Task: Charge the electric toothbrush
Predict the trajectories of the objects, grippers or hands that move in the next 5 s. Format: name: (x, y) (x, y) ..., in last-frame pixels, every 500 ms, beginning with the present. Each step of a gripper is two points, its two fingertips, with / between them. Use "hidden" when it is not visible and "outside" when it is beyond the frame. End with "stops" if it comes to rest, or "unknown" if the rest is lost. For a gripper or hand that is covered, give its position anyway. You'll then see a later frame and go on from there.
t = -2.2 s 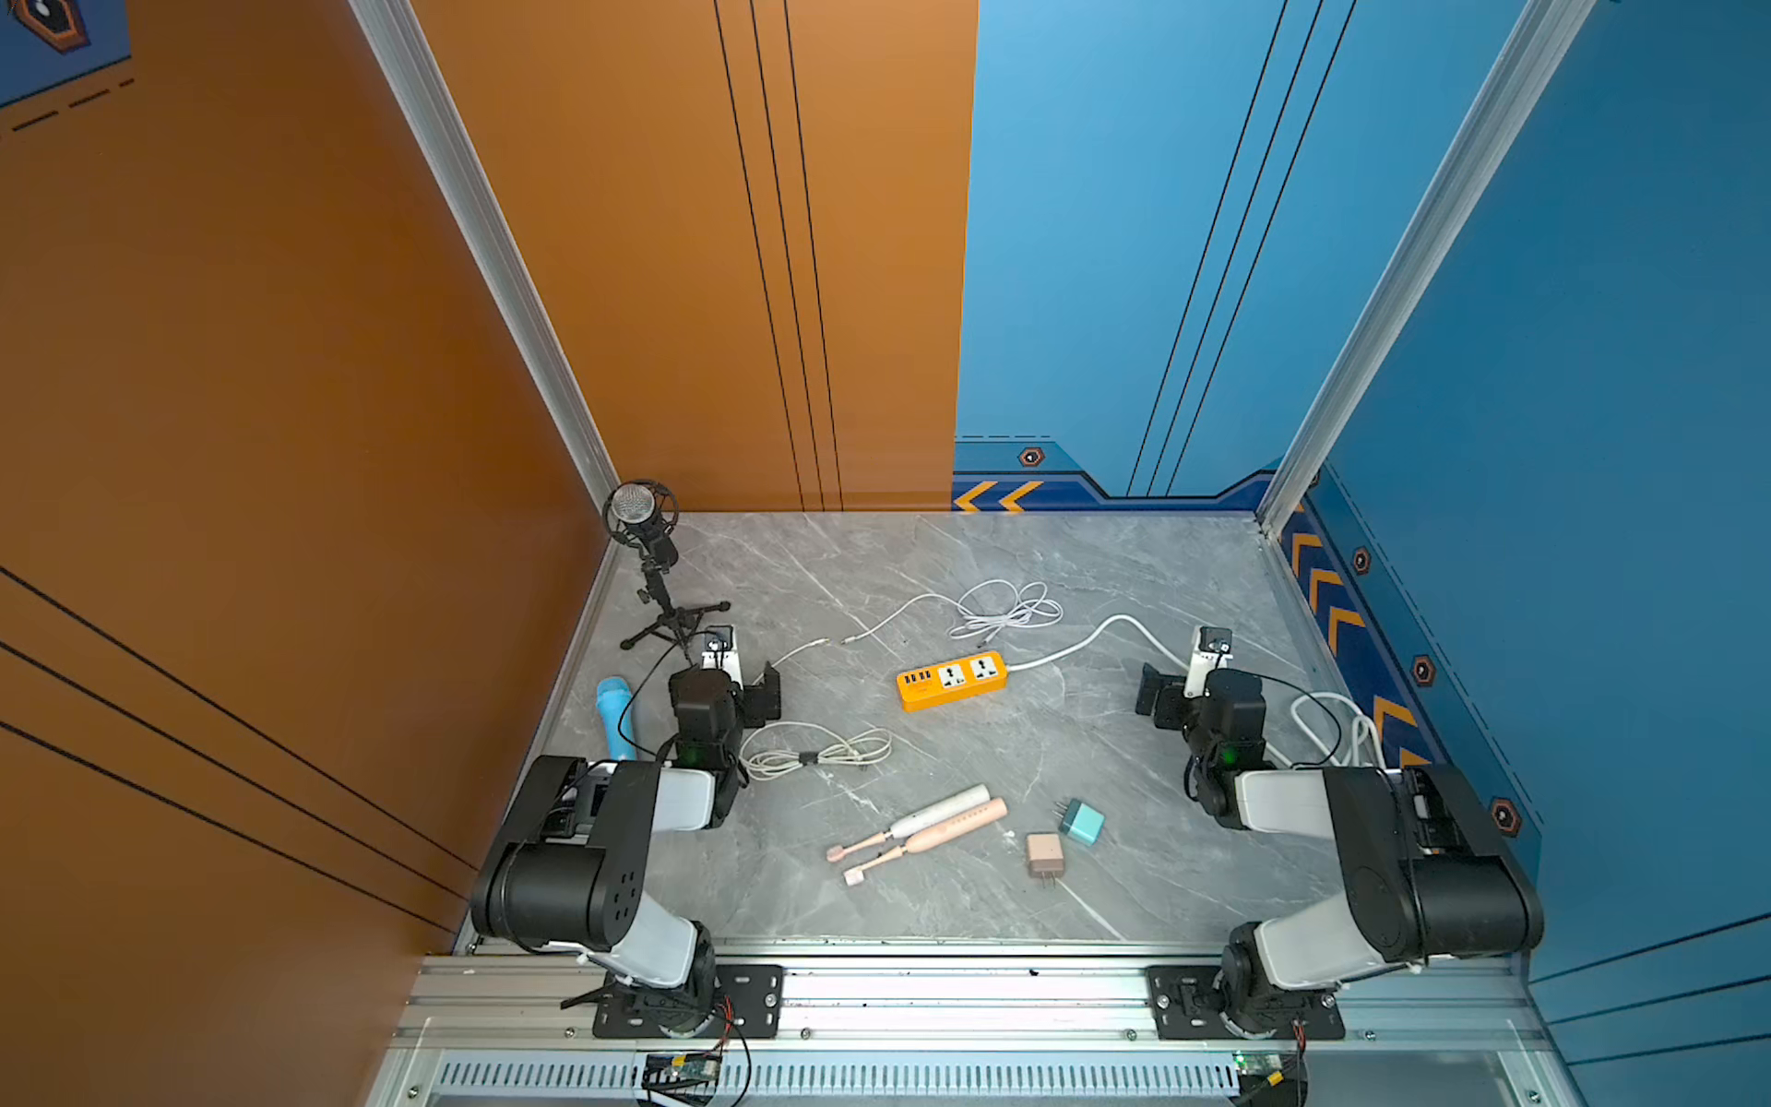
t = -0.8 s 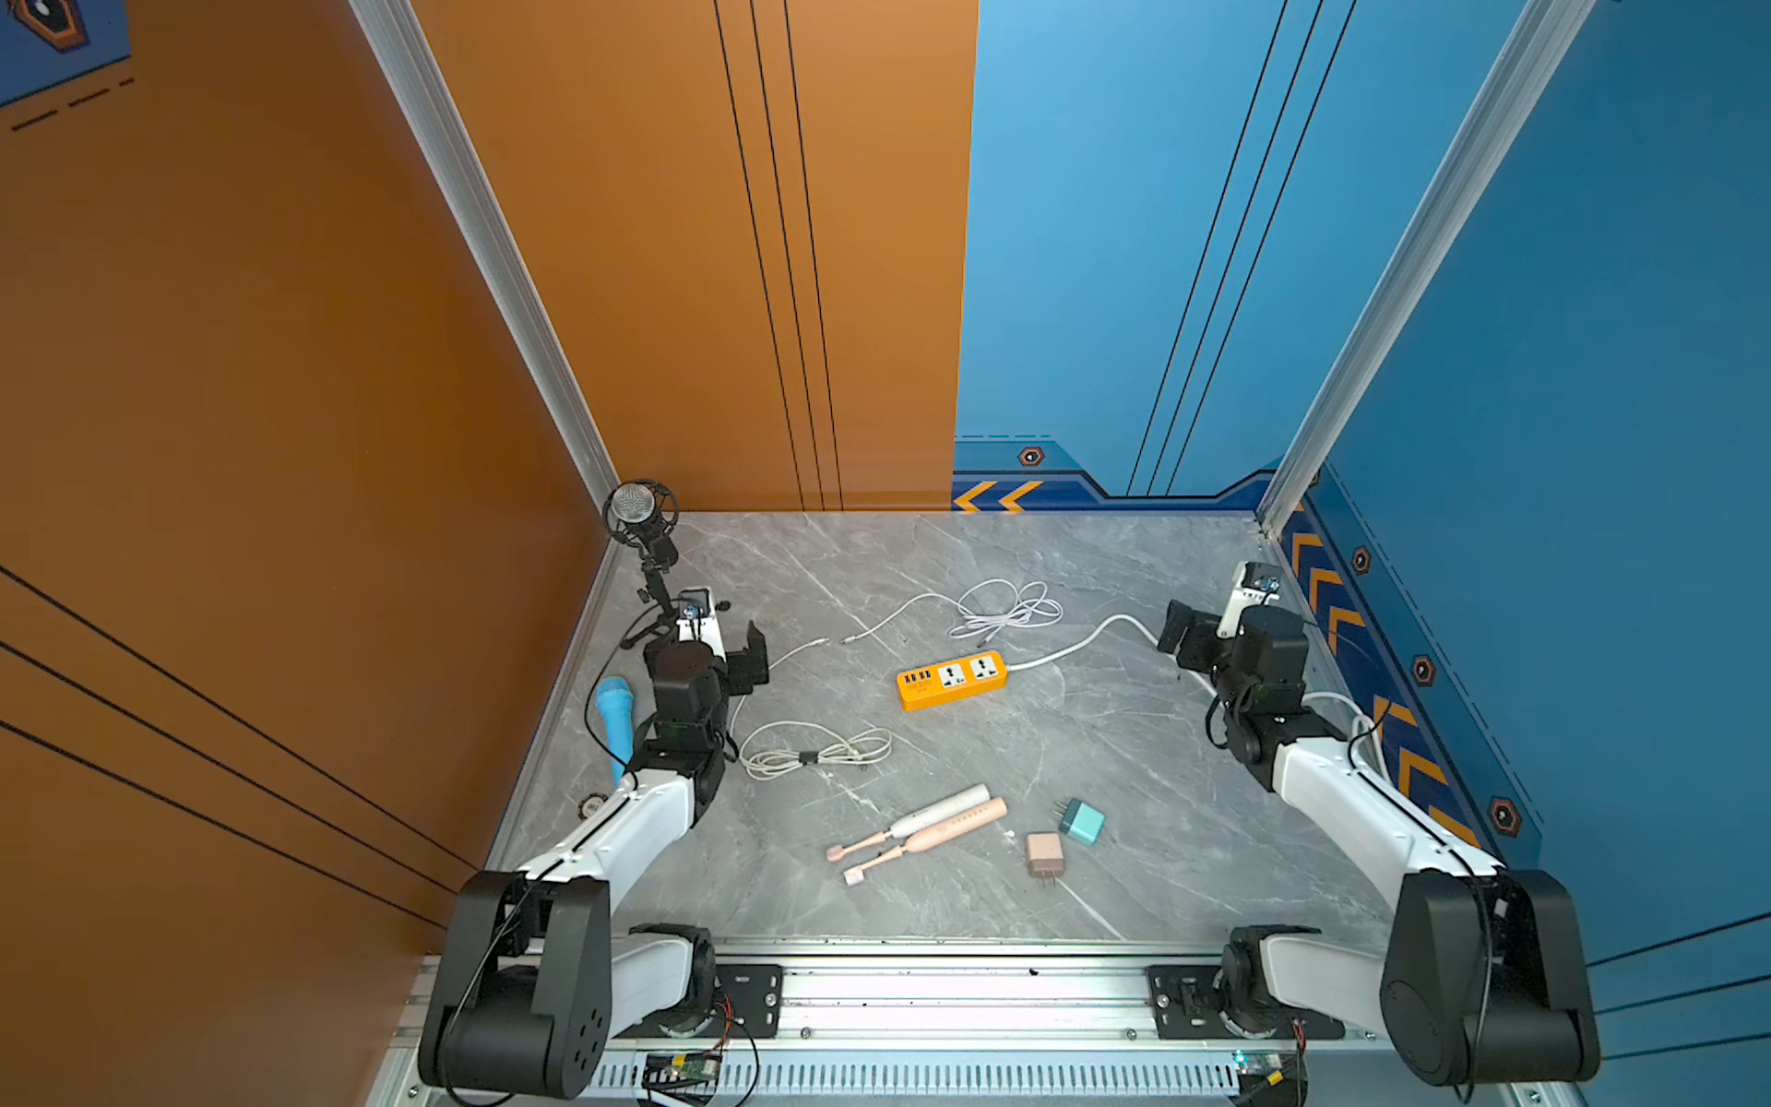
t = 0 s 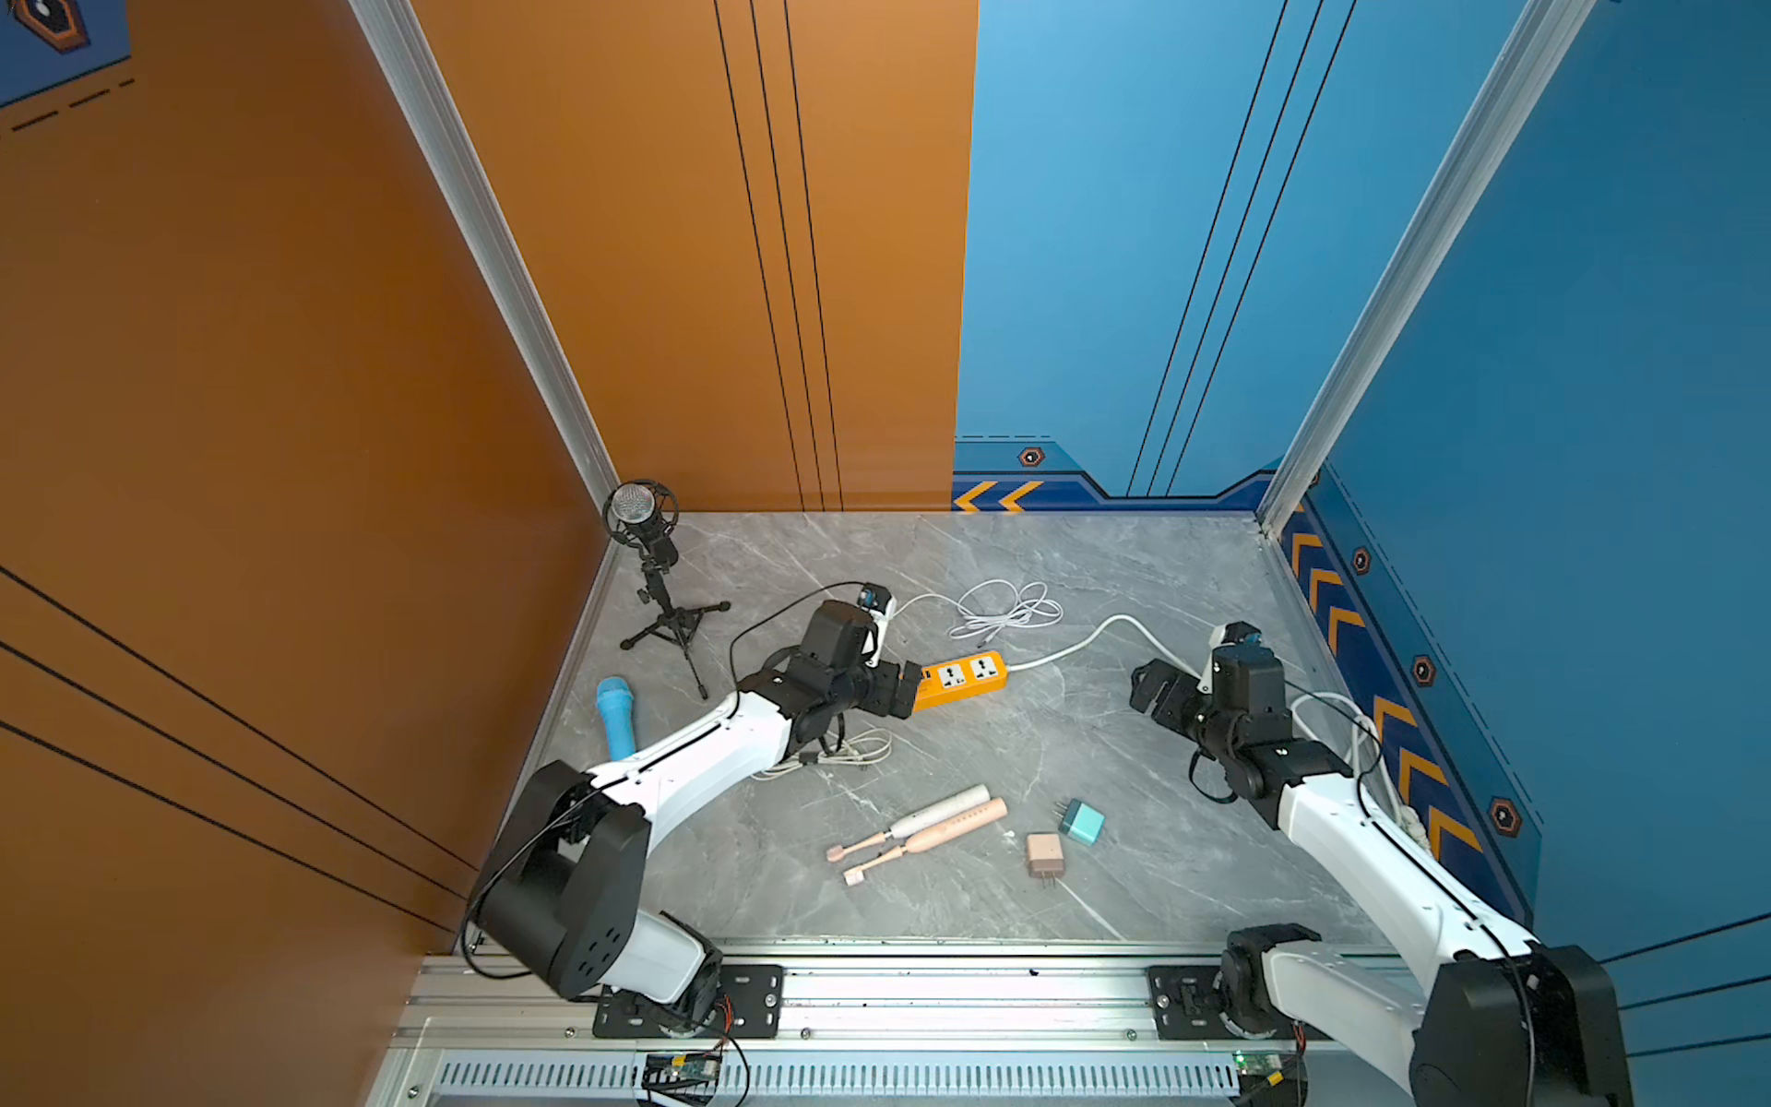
orange power strip: (952, 681) (955, 683) (960, 686) (991, 702) (1017, 713) (1021, 711) (1021, 711) (1021, 711) (1021, 711) hidden hidden
teal charger cube: (1082, 819) (1082, 819) (1082, 819) (1082, 819) (1082, 819) (1082, 819) (1082, 819) (1084, 817) (1080, 783) (1057, 749) (1041, 734)
left gripper: (921, 673)/(910, 711) (960, 689)/(939, 722) (974, 689)/(946, 717) (1014, 708)/(986, 735) (1051, 741)/(1022, 766) (1075, 814)/(1043, 832) (1094, 811)/(1067, 837) (1094, 806)/(1072, 830) (1086, 774)/(1070, 798) (1061, 740)/(1050, 767) (1043, 726)/(1035, 753)
right gripper: (1137, 667)/(1132, 703) (1125, 677)/(1119, 713) (1112, 681)/(1107, 717) (1134, 690)/(1124, 729) (1157, 703)/(1142, 744) (1183, 726)/(1159, 765) (1193, 731)/(1165, 769) (1207, 731)/(1180, 769) (1191, 724)/(1186, 758) (1114, 721)/(1125, 747) (1048, 718)/(1059, 741)

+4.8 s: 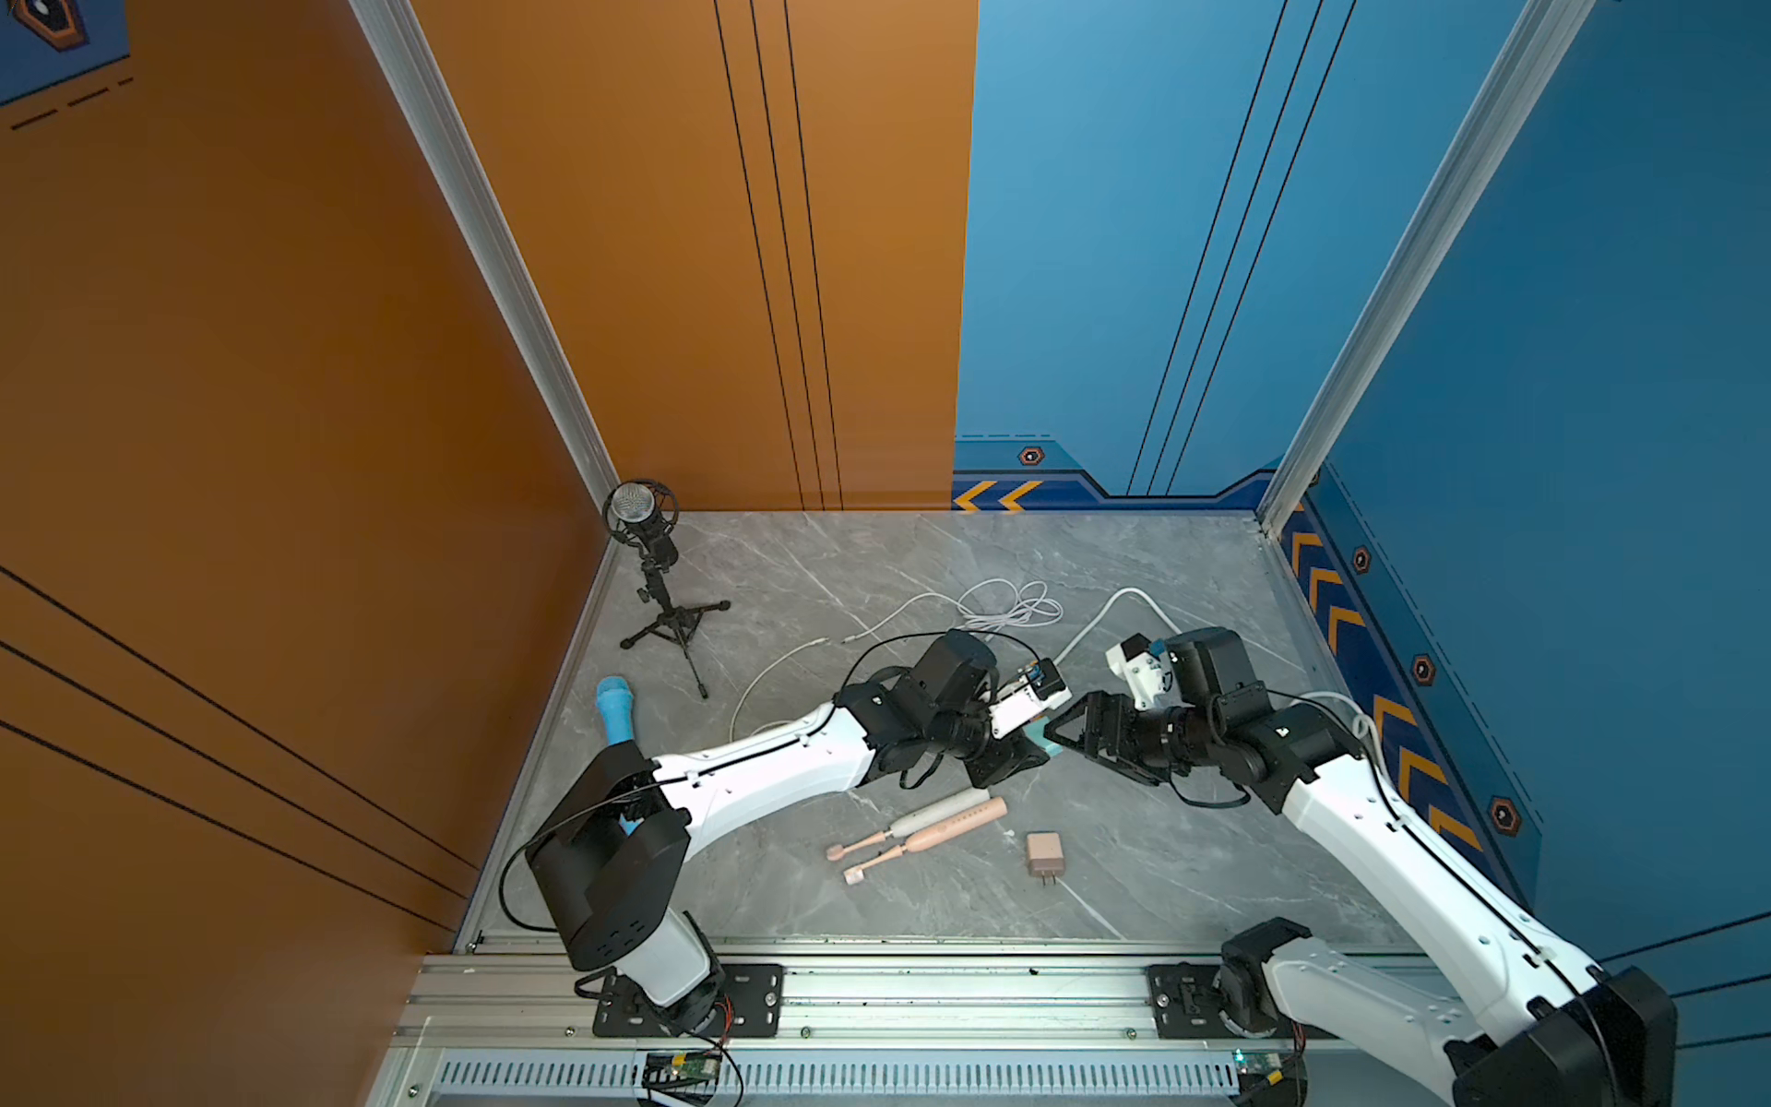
teal charger cube: (1038, 736) (1046, 731) (1049, 725) hidden hidden hidden hidden hidden hidden hidden (1065, 675)
left gripper: (1040, 728)/(1032, 756) (1046, 722)/(1040, 750) (1049, 720)/(1043, 747) (1018, 719)/(1010, 753) (988, 718)/(977, 758) (957, 717)/(944, 764) (950, 715)/(935, 765) (945, 717)/(929, 767) (941, 716)/(927, 767) (941, 714)/(927, 767) (924, 695)/(913, 747)
right gripper: (1052, 722)/(1063, 744) (1043, 711)/(1054, 736) (1043, 708)/(1054, 733) (1038, 697)/(1053, 719) (1032, 686)/(1053, 704) (1027, 675)/(1052, 689) (1026, 675)/(1052, 689) (1028, 676)/(1056, 688) (1037, 679)/(1068, 687) (1046, 684)/(1079, 689) (1013, 634)/(1054, 650)

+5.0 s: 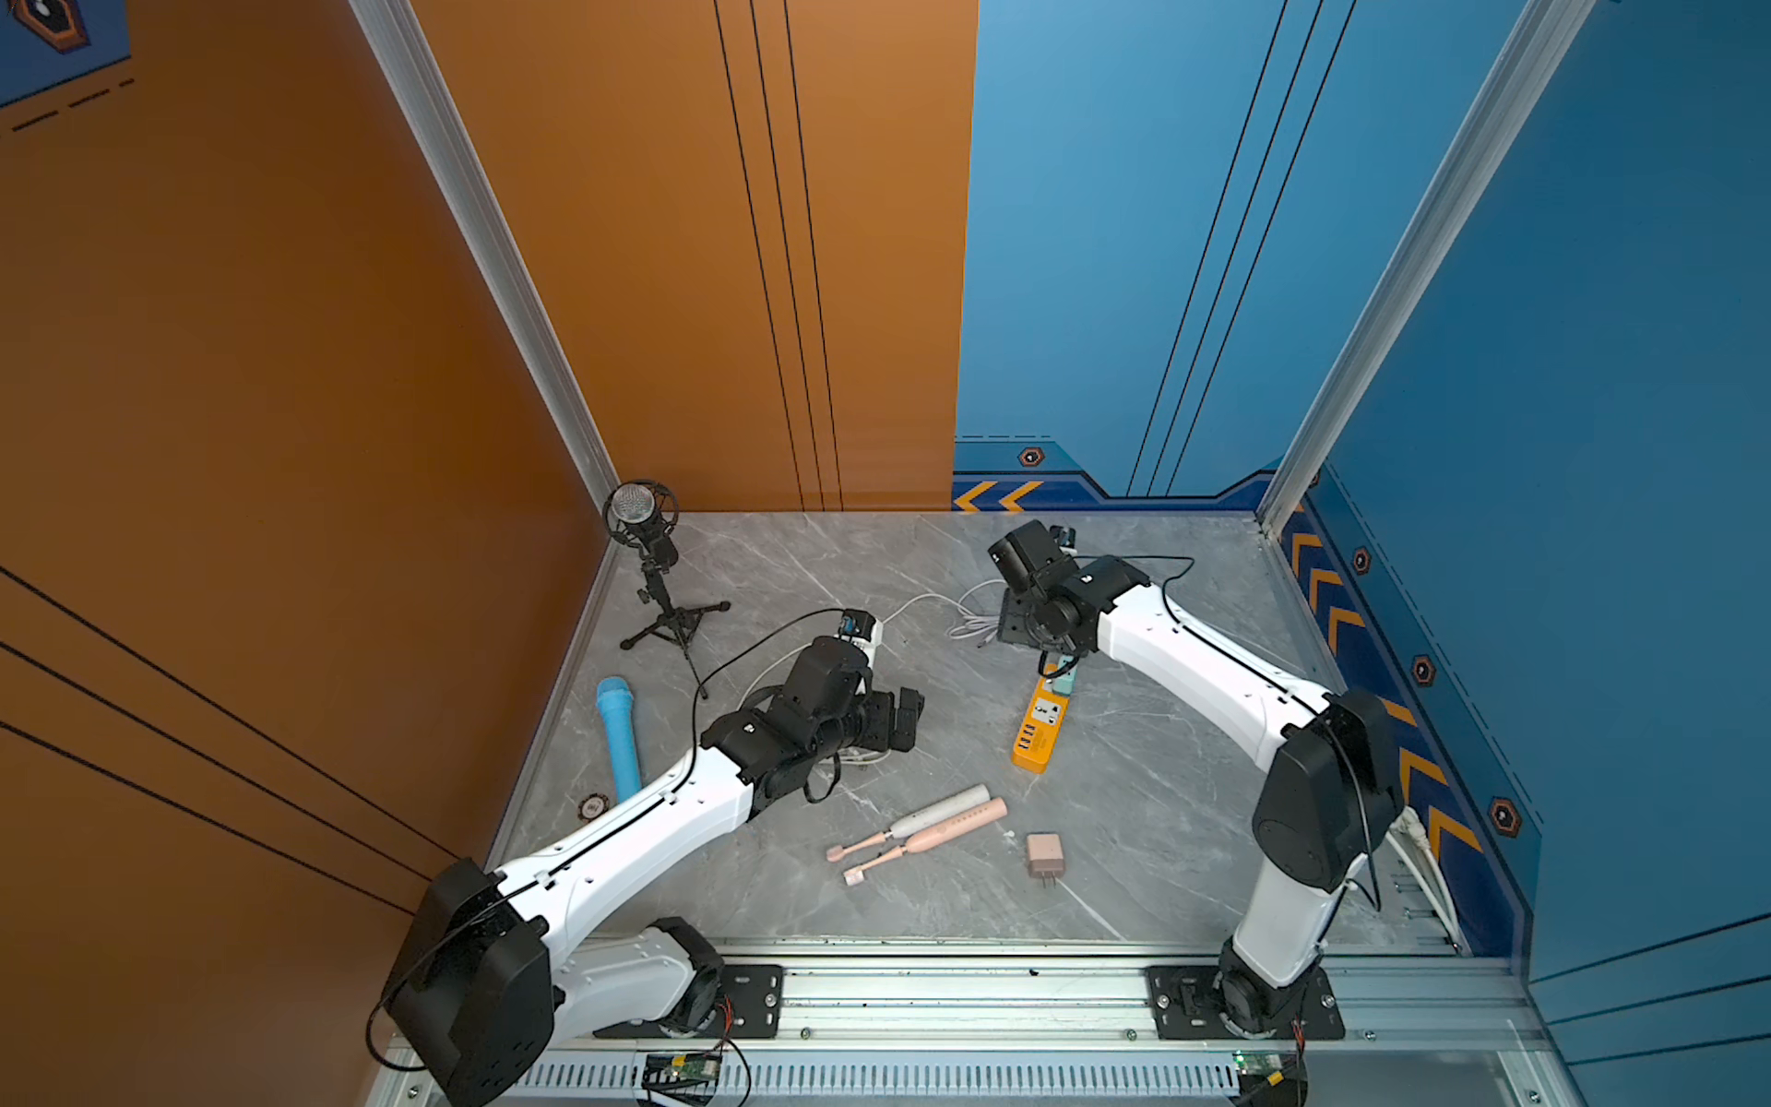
white charging cable: (985, 609) (985, 609) (985, 609) (985, 609) (985, 609) (986, 610) (988, 611) (993, 614) (973, 601) (957, 607) (947, 615)
left gripper: (924, 695)/(913, 747) (891, 681)/(885, 733) (896, 678)/(891, 731) (896, 678)/(891, 731) (898, 672)/(893, 727) (900, 670)/(895, 725) (902, 670)/(896, 725) (902, 667)/(896, 722) (884, 676)/(871, 729) (901, 680)/(883, 726) (918, 680)/(899, 721)
right gripper: (1013, 634)/(1054, 650) (960, 634)/(1002, 650) (957, 631)/(996, 648) (957, 631)/(993, 648) (959, 625)/(991, 640) (963, 627)/(988, 637) (968, 633)/(983, 639) (963, 628)/(977, 634) (954, 580)/(963, 590) (944, 569)/(952, 578) (936, 568)/(944, 576)

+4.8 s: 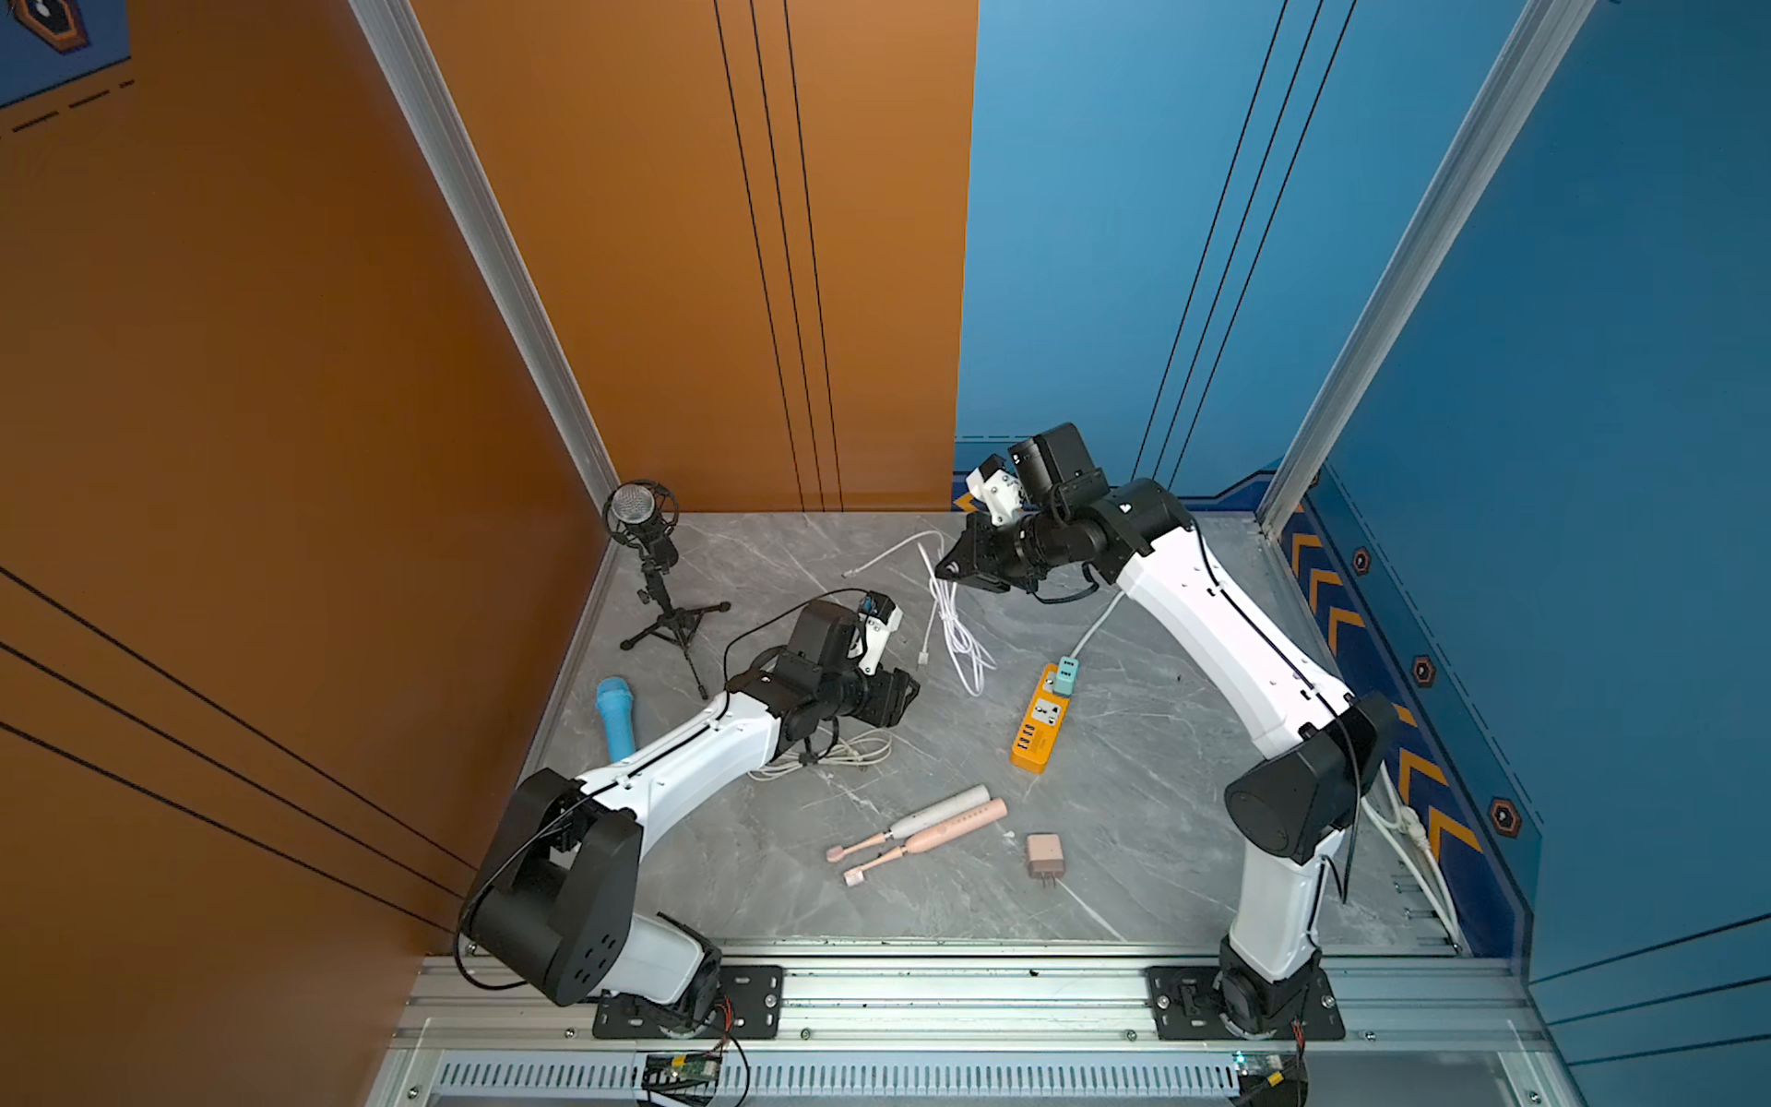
white charging cable: (949, 614) (945, 617) (941, 619) (957, 612) (943, 647) (942, 670) (945, 677) (946, 678) (947, 676) stops
left gripper: (916, 681)/(896, 722) (921, 678)/(902, 719) (927, 674)/(907, 716) (919, 689)/(896, 733) (921, 716)/(892, 758) (925, 718)/(898, 763) (927, 712)/(904, 763) (924, 710)/(902, 763) (920, 709)/(896, 761) (915, 711)/(885, 761) (932, 706)/(907, 739)
right gripper: (938, 567)/(946, 576) (933, 568)/(941, 577) (927, 569)/(936, 578) (946, 562)/(955, 570) (928, 605)/(938, 614) (936, 601)/(953, 617) (938, 633)/(952, 650) (930, 658)/(941, 674) (927, 660)/(937, 673) (937, 645)/(946, 655) (941, 638)/(949, 646)

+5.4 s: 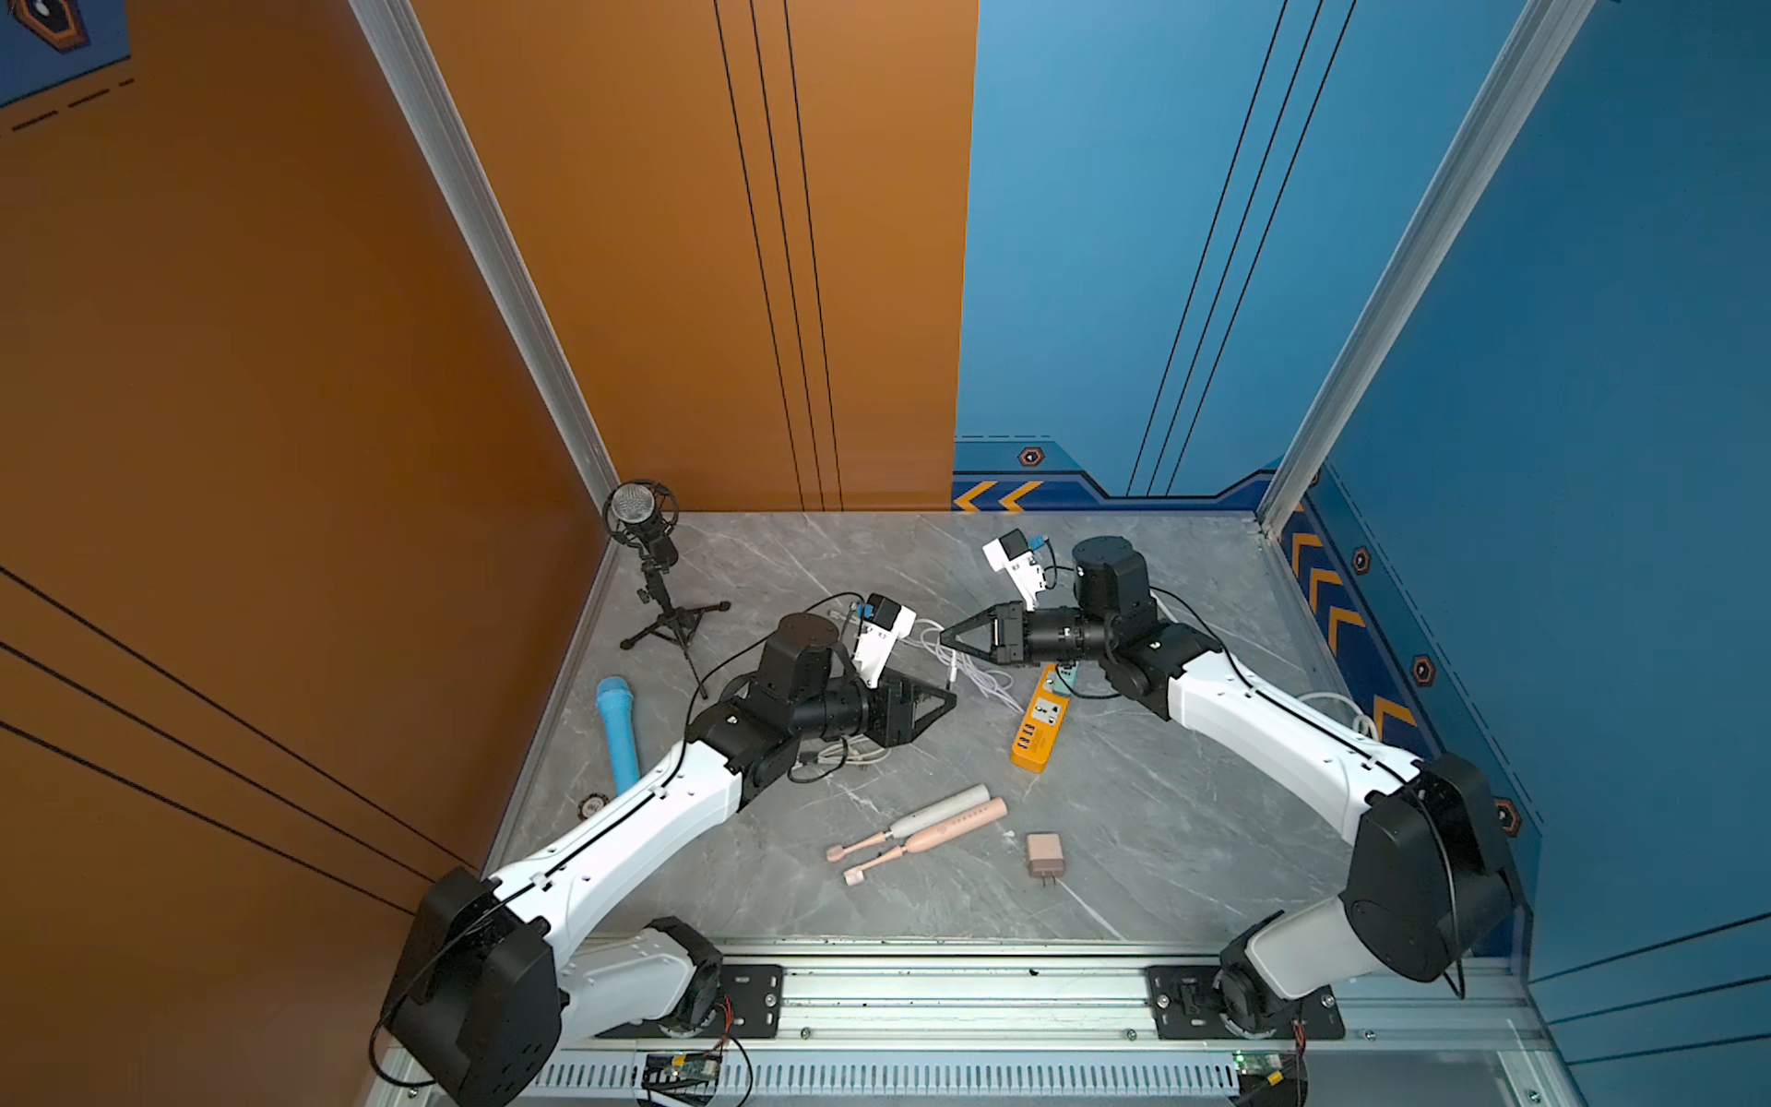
orange power strip: (1043, 717) (1043, 717) (1043, 717) (1043, 717) (1043, 717) (1043, 717) (1043, 717) (1044, 716) (1045, 715) (1021, 714) (976, 716)
teal charger cube: (1065, 675) (1065, 675) (1065, 675) (1065, 675) (1065, 675) (1065, 675) (1065, 675) (1066, 674) (1068, 671) (1045, 670) (1001, 675)
white charging cable: (957, 664) (960, 661) (960, 662) (961, 675) (966, 687) (972, 686) (987, 668) (1004, 646) (1022, 619) (1023, 617) (1001, 622)
left gripper: (957, 700)/(944, 708) (957, 675)/(949, 686) (962, 675)/(953, 686) (948, 674)/(940, 685) (955, 677)/(947, 688) (961, 679)/(951, 693) (980, 710)/(962, 740) (1010, 728)/(984, 752) (1048, 738)/(1014, 741) (1035, 739)/(999, 734) (983, 738)/(950, 731)
right gripper: (941, 637)/(949, 645) (938, 625)/(944, 634) (939, 625)/(944, 634) (946, 629)/(952, 640) (946, 646)/(955, 656) (959, 648)/(967, 657) (1021, 636)/(1029, 646) (1057, 628)/(1065, 640) (1075, 624)/(1083, 635) (1064, 632)/(1073, 643) (1026, 649)/(1034, 660)

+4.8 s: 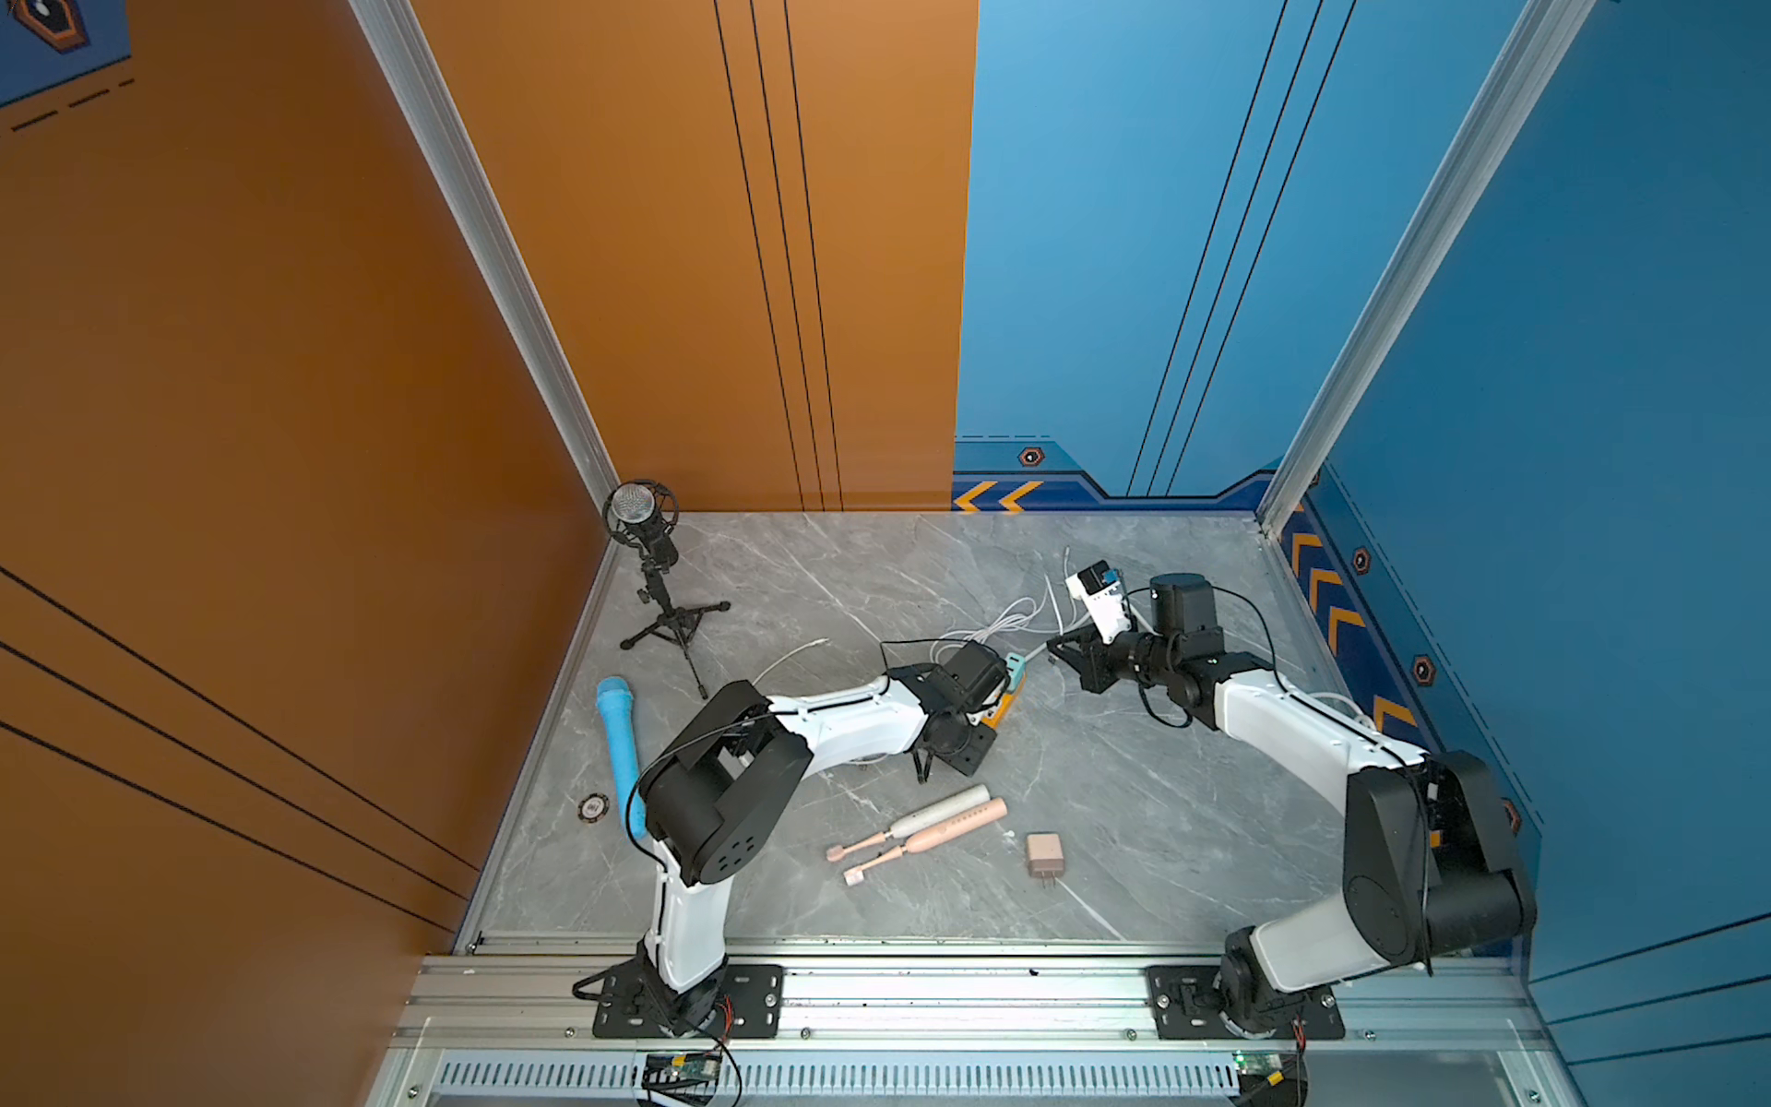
teal charger cube: (1010, 670) (988, 684) stops
white charging cable: (1013, 620) (982, 625) (966, 637) (961, 641) (957, 645) stops
left gripper: (993, 736)/(957, 731) (969, 742)/(938, 731) (949, 731)/(927, 761) (946, 724)/(924, 760) (943, 720)/(921, 758) (938, 720)/(919, 758) (946, 733)/(924, 769) (960, 739)/(935, 767) (966, 737)/(936, 741) (956, 741)/(928, 734) (946, 744)/(921, 731)
right gripper: (1046, 642)/(1054, 653) (996, 659)/(1005, 670) (985, 659)/(993, 667) (981, 663)/(989, 672) (977, 667)/(986, 675) (980, 664)/(988, 673) (982, 661)/(991, 670) (982, 664)/(991, 673) (980, 663)/(989, 671) (975, 667)/(983, 675) (971, 675)/(980, 684)

